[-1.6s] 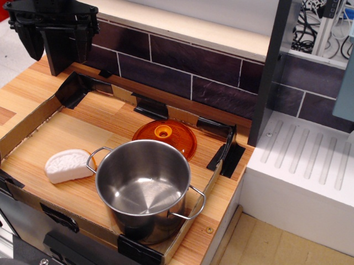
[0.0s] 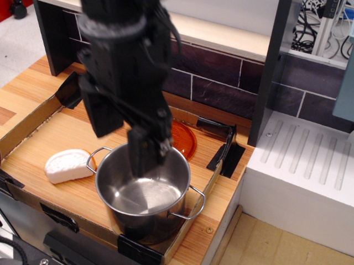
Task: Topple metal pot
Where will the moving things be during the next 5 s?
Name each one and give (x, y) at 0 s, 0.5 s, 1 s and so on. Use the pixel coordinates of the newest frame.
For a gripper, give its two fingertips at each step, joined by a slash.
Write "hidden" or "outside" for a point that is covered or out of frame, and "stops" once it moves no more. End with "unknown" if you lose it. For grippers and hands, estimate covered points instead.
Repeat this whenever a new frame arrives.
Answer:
stainless steel pot: (144, 190) (144, 190) (144, 190) (142, 188) (141, 187) (142, 179) (130, 128) (99, 94) (82, 86) (83, 88) (78, 92)
black robot gripper: (104, 135)/(141, 174) (122, 170)/(151, 213) (129, 185)/(155, 230) (137, 200)/(152, 227) (143, 206)/(148, 213) (142, 174)/(145, 181) (124, 104)/(127, 109) (91, 67)/(93, 70) (72, 56)/(74, 59) (71, 56)/(73, 60) (58, 60)/(66, 64)

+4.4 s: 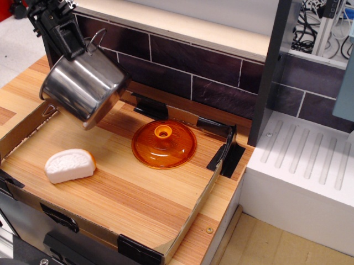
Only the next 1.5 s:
stainless steel pot: (85, 86) (78, 93) (77, 90) (77, 88)
black robot gripper: (72, 54)/(75, 57) (61, 61)/(66, 65) (44, 53)/(63, 58) (30, 47)/(60, 53)

